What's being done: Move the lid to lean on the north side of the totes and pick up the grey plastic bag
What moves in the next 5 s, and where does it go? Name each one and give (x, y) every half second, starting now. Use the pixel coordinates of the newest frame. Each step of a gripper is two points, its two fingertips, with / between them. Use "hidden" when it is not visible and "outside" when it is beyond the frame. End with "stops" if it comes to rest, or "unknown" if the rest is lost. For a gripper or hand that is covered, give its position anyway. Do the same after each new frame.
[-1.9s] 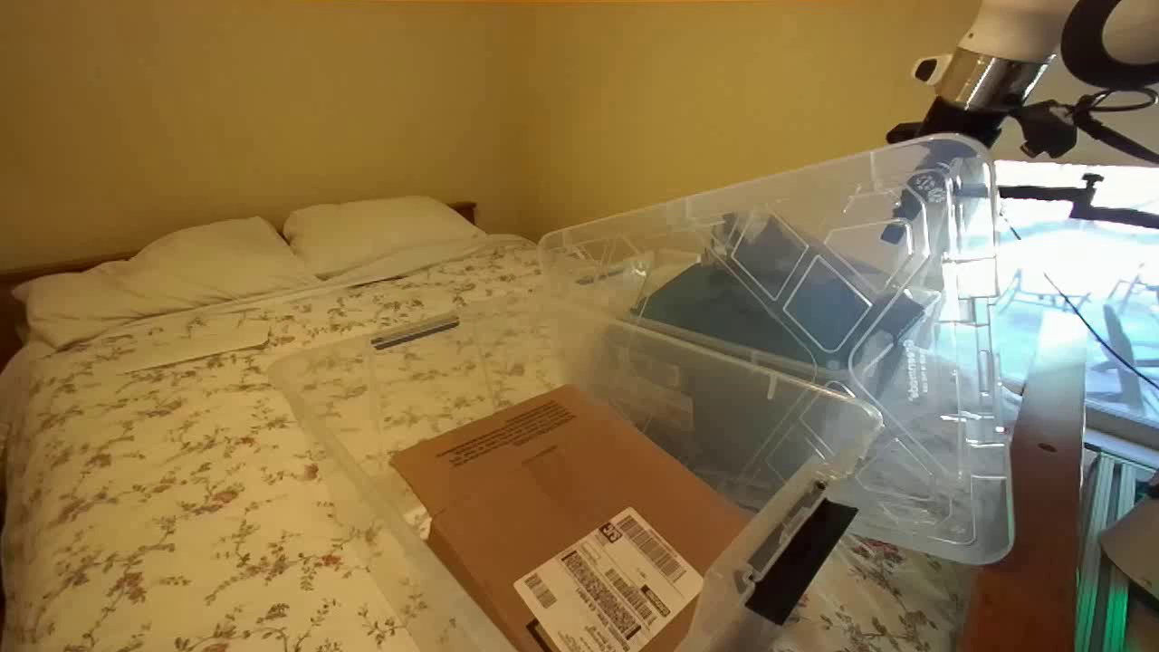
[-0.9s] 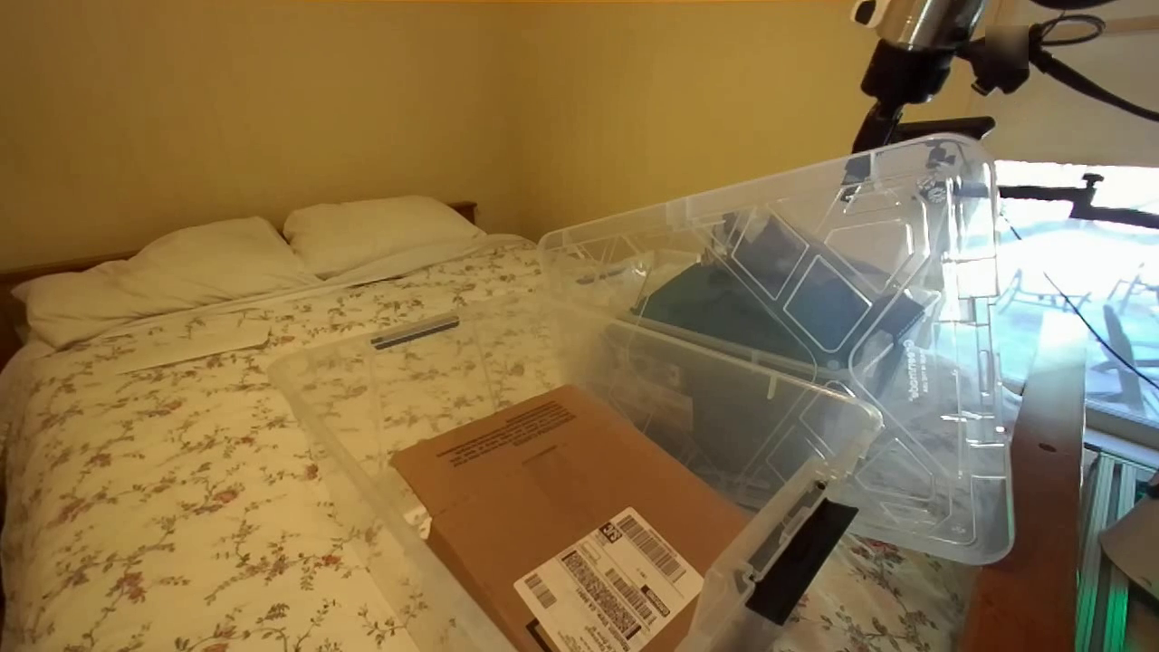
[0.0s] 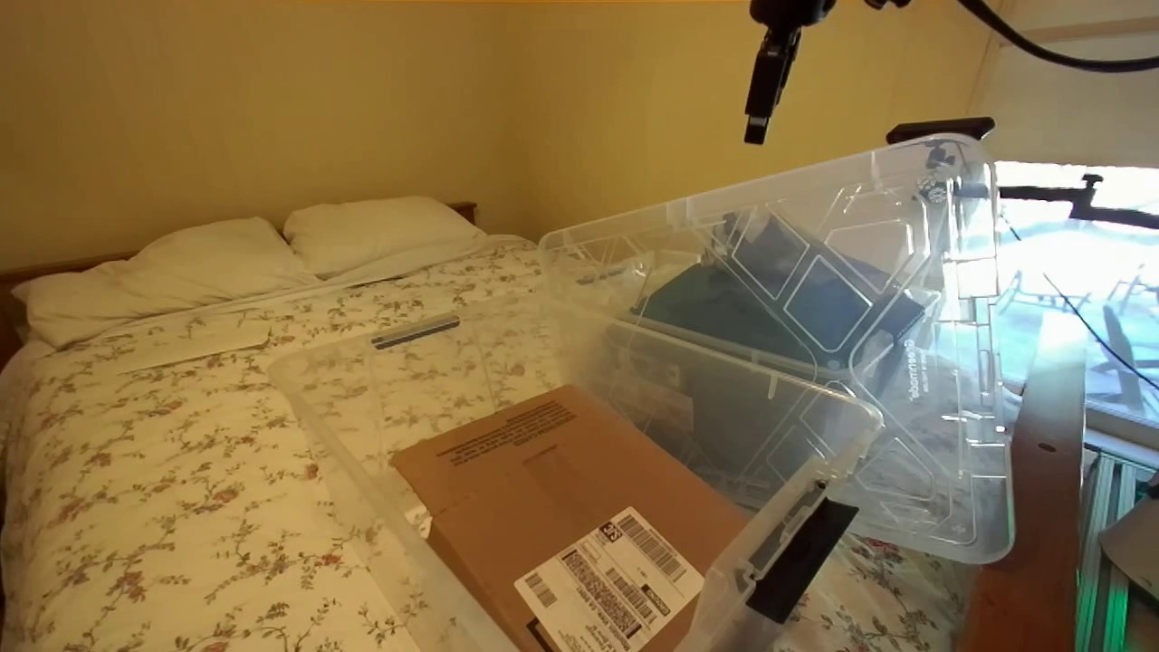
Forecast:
clear plastic tote lid: (793, 333) (793, 333) (793, 333) (793, 333) (793, 333) (781, 327) (730, 255) (692, 149) (659, 123) (584, 90) (485, 130)
gripper: (768, 102)/(752, 139) (743, 130)/(731, 166) (671, 143)/(655, 175) (681, 191)/(662, 224) (695, 241)/(685, 257) (692, 244)/(687, 250) (658, 155)/(652, 160) outside outside outside (506, 30)/(510, 41)

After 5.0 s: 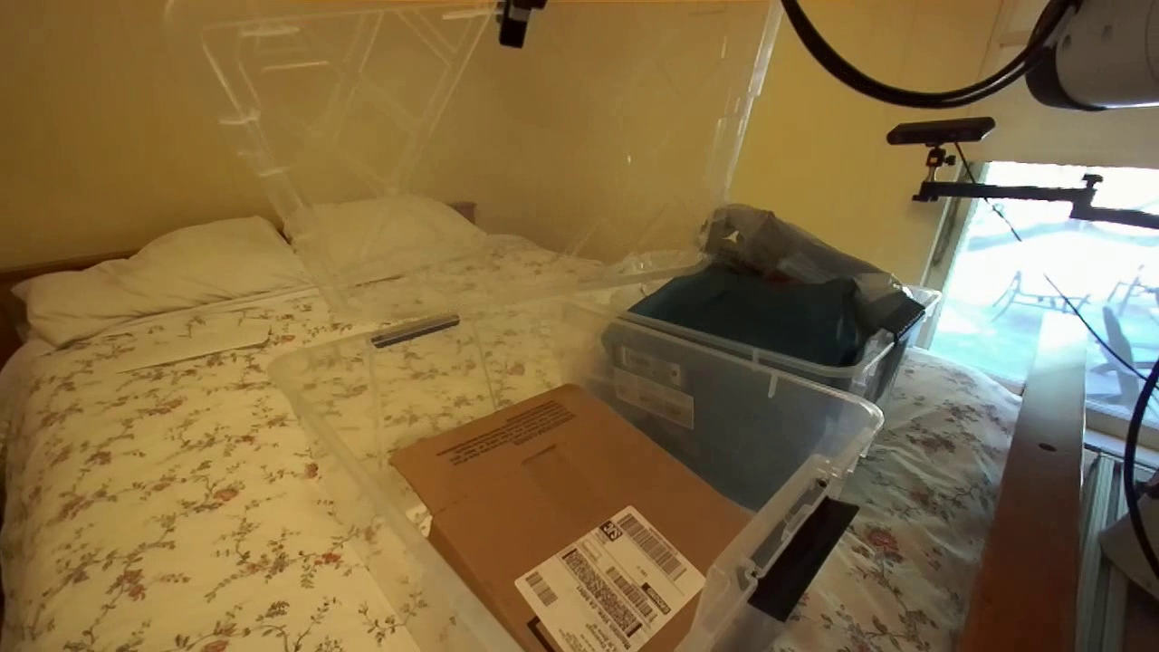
clear plastic tote lid: (485, 130) (429, 132) (373, 134) (376, 188) (392, 220) (432, 260) (431, 294) (437, 328) (444, 344) stops
gripper: (506, 30)/(510, 41) (486, 32)/(491, 45) (438, 30)/(446, 45) (435, 91)/(445, 103) (443, 129)/(453, 140) (483, 181)/(492, 189) (478, 236)/(488, 242) (459, 211)/(481, 228) (475, 123)/(519, 158) (563, 60)/(614, 84) (607, 85)/(637, 103)

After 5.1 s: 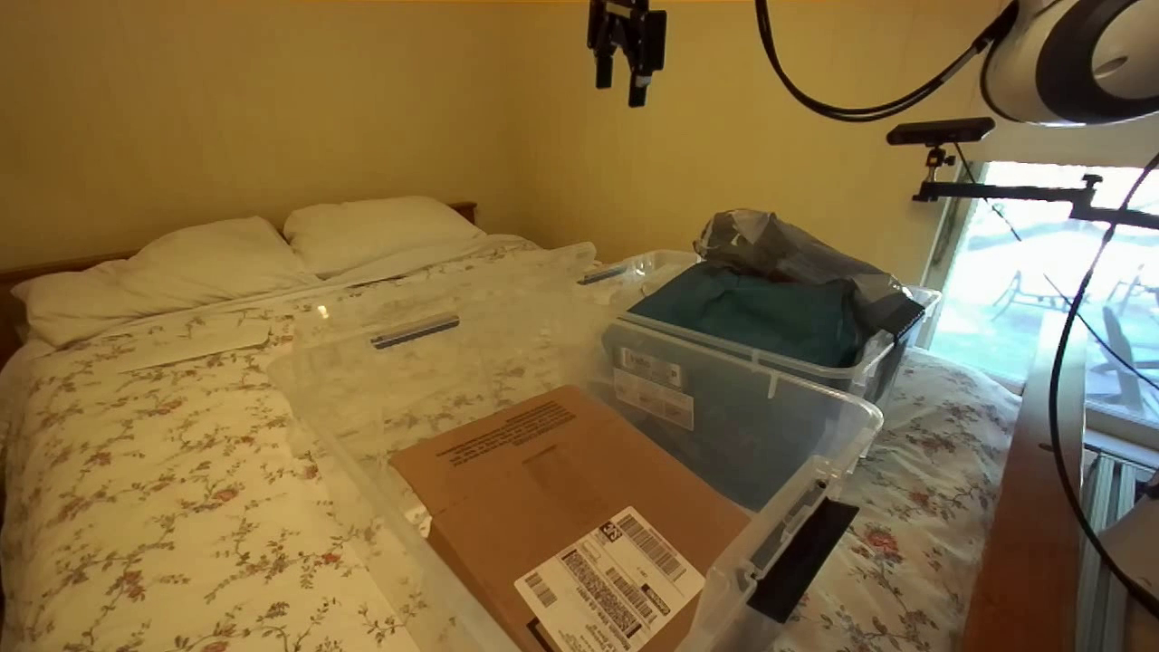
gripper: (607, 87)/(636, 105) (626, 66)/(638, 92) (695, 51)/(699, 81) (694, 58)/(697, 87) (700, 106)/(698, 119) (704, 153)/(680, 162) (689, 170)/(659, 175) (711, 164)/(680, 173) (768, 172)/(737, 183) (746, 157)/(716, 159) (739, 149)/(709, 149)

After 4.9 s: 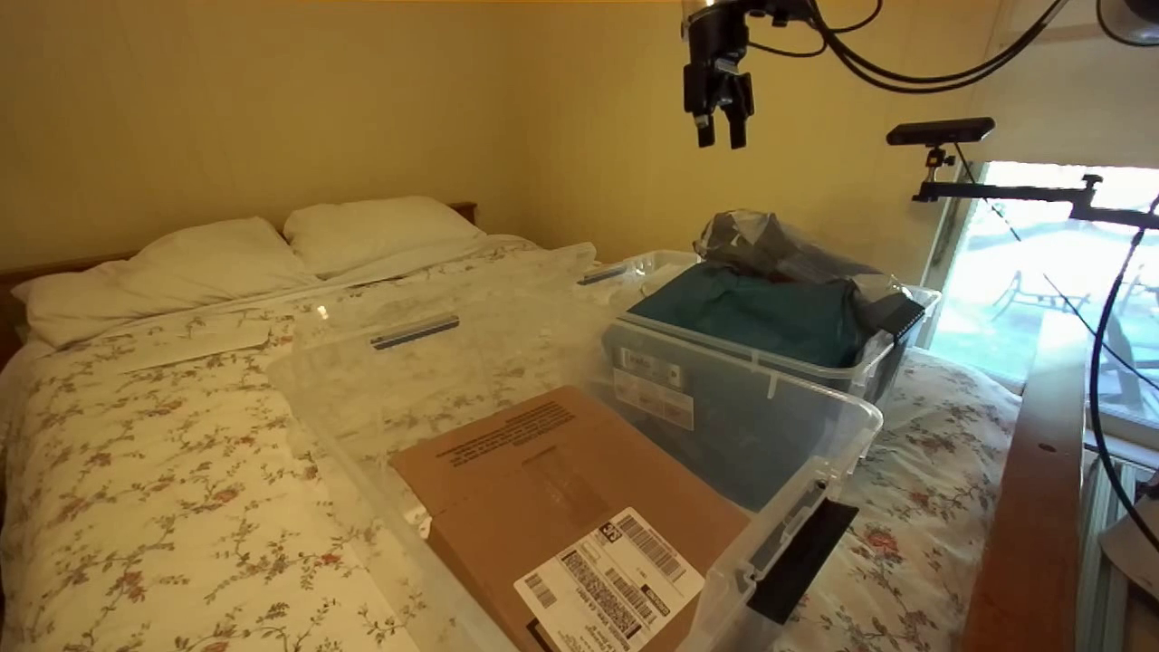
grey plastic bag: (800, 264) (800, 264) (800, 264) (800, 265) (800, 266) (800, 266) (806, 264) (809, 250) (811, 228) (810, 206) (799, 190)
gripper: (739, 148)/(708, 148) (751, 157)/(723, 157) (758, 161)/(733, 161) (761, 212)/(745, 216) (735, 242)/(720, 249) (732, 250)/(723, 255) (740, 252)/(740, 253) (768, 190)/(767, 190) (763, 116)/(763, 116) (761, 77)/(761, 77) (753, 70)/(753, 70)

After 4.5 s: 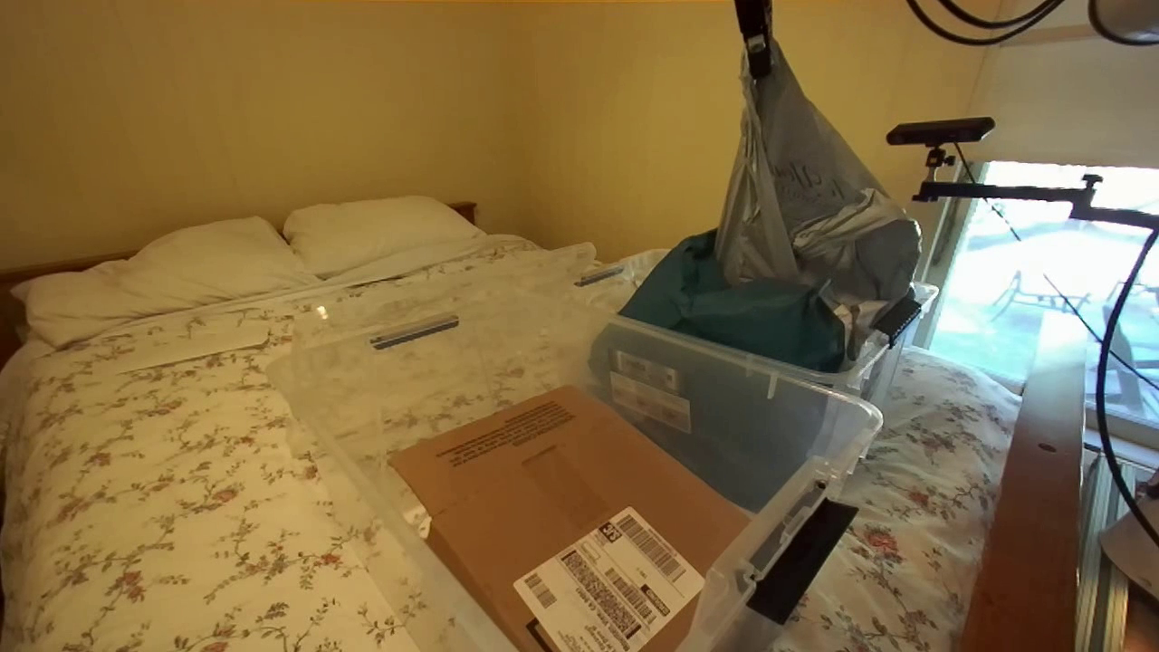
grey plastic bag: (809, 205) (798, 189) (787, 174) (776, 159) (762, 157) (749, 154) (737, 151) (734, 144) (736, 147) (739, 150) (742, 174)
teal bag: (728, 360) (727, 356) (726, 352) (724, 348) stops
gripper: (761, 78)/(761, 78) (753, 66)/(753, 66) (745, 11)/(745, 11) outside outside outside outside outside outside outside (692, 13)/(692, 14)

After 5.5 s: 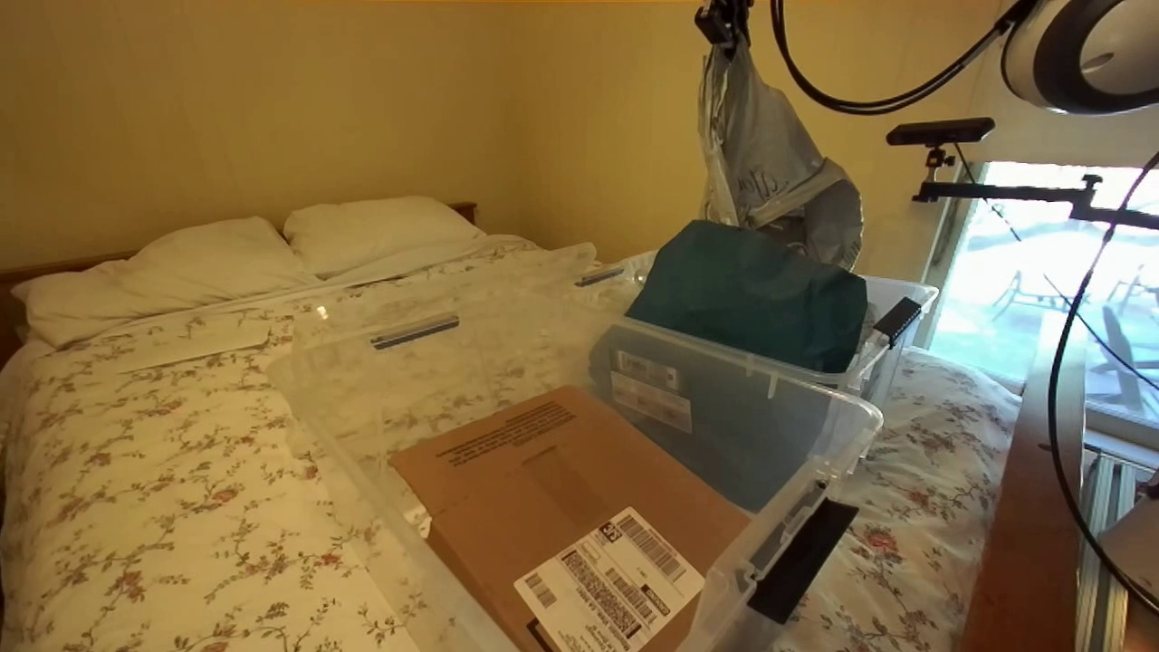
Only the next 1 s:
grey plastic bag: (775, 188) (764, 187) (820, 214)
gripper: (745, 45)/(737, 57) (726, 12)/(704, 35) (724, 3)/(699, 22)

